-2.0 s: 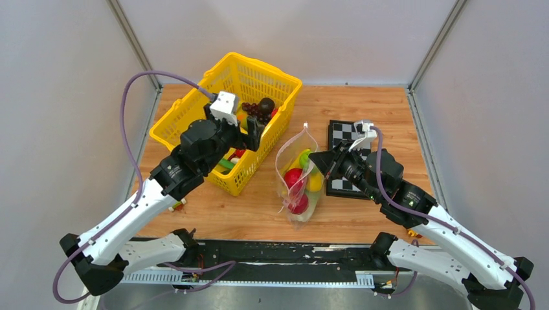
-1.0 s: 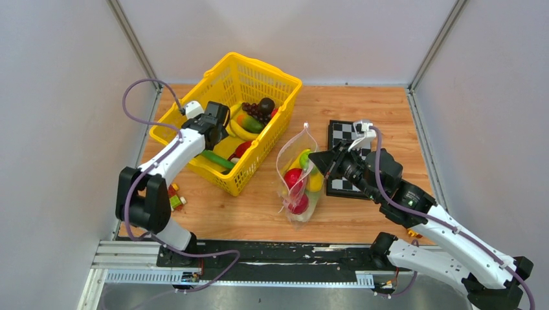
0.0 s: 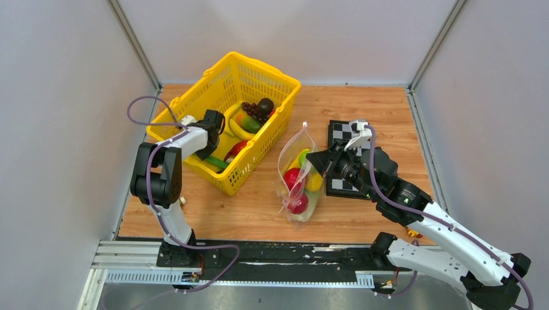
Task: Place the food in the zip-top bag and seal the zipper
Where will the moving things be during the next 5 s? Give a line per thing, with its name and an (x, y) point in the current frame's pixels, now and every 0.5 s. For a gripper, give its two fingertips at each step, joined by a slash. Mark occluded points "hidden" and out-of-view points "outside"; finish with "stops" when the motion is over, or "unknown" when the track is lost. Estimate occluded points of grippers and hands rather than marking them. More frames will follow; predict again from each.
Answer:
green cucumber: (210, 159) (209, 157) (210, 150) (213, 134) (218, 120) (229, 110) (241, 111) (270, 120) (289, 147) (297, 169) (302, 179)
robot's left gripper: (199, 157)/(204, 153) (197, 153)/(202, 149) (197, 143)/(202, 139) (201, 118)/(206, 115) (207, 106)/(213, 103) (215, 102)/(221, 100) (216, 93)/(221, 90) (258, 106)/(263, 106) (281, 138)/(287, 139) (286, 160)/(292, 160) (288, 166)/(295, 166)

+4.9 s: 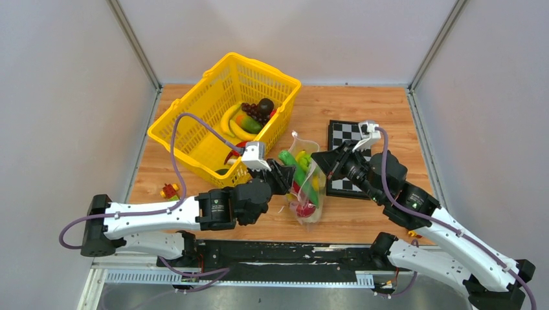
green cucumber: (301, 178) (306, 181) (311, 183) stops
robot's left gripper: (289, 166)/(294, 166) (266, 153)/(292, 159) (270, 138)/(294, 150) (261, 131)/(286, 142) (213, 121)/(239, 120) (212, 150)/(235, 149) (220, 157)/(241, 161) (231, 161)/(247, 165) (229, 163)/(247, 168) (231, 165)/(243, 169) (235, 167)/(235, 167)

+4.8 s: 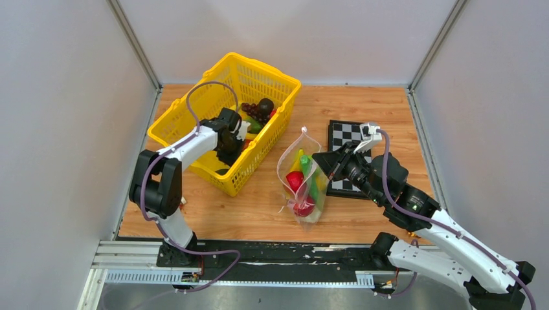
white garlic bulb: hidden hidden hidden hidden hidden (237, 151) (241, 132) (258, 141) (275, 154) (289, 162) (295, 175)
robot's left gripper: (234, 166)/(236, 167) (233, 166)/(240, 169) (234, 164)/(248, 168) (234, 162)/(246, 165) (240, 165)/(240, 165) (231, 154)/(231, 154) (233, 131)/(233, 131) (256, 136)/(256, 136) (274, 156)/(274, 156) (294, 162)/(295, 163) (289, 154)/(297, 168)

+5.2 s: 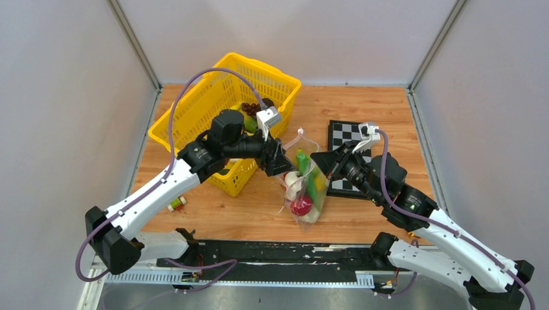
robot's left gripper: (286, 154)/(296, 168) (271, 145)/(283, 160) (271, 157)/(286, 169) (279, 164)/(281, 166) (282, 166)/(282, 166) (284, 166)/(284, 166) (289, 163)/(289, 163) (292, 167)/(292, 167) (295, 167)/(295, 167) (300, 166)/(300, 166) (300, 165)/(300, 165)
robot's right gripper: (312, 154)/(313, 154) (313, 154)/(313, 154) (311, 154)/(312, 154) (311, 154)/(311, 154) (309, 159)/(316, 156) (322, 145)/(335, 138) (330, 145)/(340, 133) (324, 160)/(323, 138) (322, 146)/(319, 123) (315, 150)/(310, 130) (316, 154)/(313, 143)

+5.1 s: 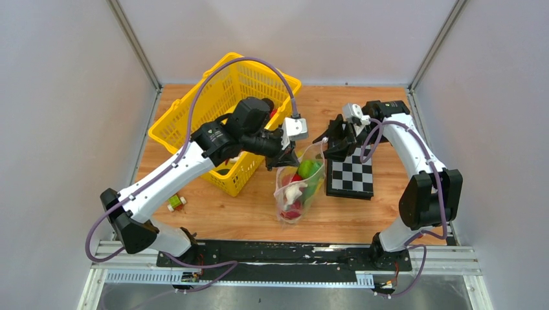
robot's left gripper: (299, 165)/(299, 165) (299, 165)/(299, 165) (291, 148)/(296, 166) (274, 127)/(288, 147) (305, 129)/(317, 152) (338, 142)/(346, 163) (342, 145)/(346, 156) (345, 148)/(345, 148) (340, 150)/(340, 150) (330, 154)/(330, 154) (325, 153)/(325, 153)
robot's right gripper: (316, 155)/(313, 143) (319, 154)/(317, 146) (325, 148)/(325, 147) (334, 152)/(334, 152) (335, 154)/(335, 154) (335, 155)/(335, 155) (335, 156)/(335, 155) (335, 156)/(335, 155) (335, 156)/(335, 156) (335, 156)/(335, 156) (340, 159)/(338, 138)

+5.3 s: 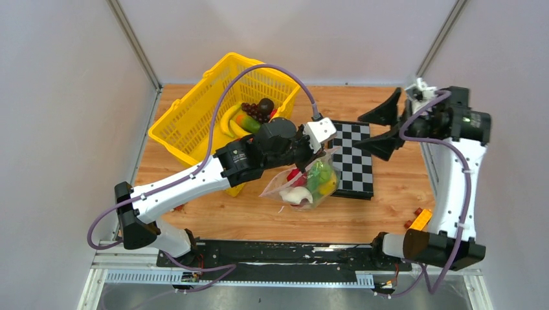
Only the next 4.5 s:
robot's left gripper: (325, 153)/(325, 153) (325, 153)/(325, 153) (325, 158)/(325, 158) (327, 161)/(327, 161) (326, 161)/(326, 162) (324, 157)/(328, 166) (325, 161)/(325, 161) (307, 165)/(307, 165) (296, 169)/(296, 169) (285, 168)/(285, 168)
robot's right gripper: (356, 144)/(359, 119) (379, 126)/(404, 118) (344, 157)/(354, 137) (333, 163)/(334, 152) (329, 161)/(329, 160) (329, 160)/(329, 159) (329, 157)/(329, 156) (331, 152)/(331, 151) stops

